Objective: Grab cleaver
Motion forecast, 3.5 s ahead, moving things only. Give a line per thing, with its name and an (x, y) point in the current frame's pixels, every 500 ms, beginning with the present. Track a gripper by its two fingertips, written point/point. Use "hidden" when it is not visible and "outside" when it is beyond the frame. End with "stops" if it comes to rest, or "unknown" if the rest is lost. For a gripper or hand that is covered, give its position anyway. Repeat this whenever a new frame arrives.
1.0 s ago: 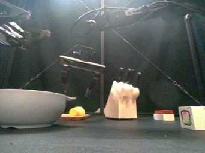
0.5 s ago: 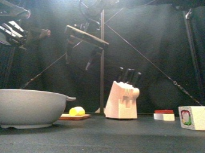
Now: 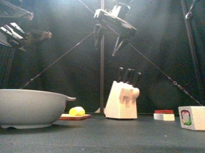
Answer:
robot's right gripper: (100, 44)/(115, 50) (119, 50)/(131, 58) (116, 51)/(130, 59) (116, 52)/(130, 60) (116, 53)/(130, 61) (118, 57)/(129, 62) (118, 61)/(128, 65) (116, 66)/(126, 69)

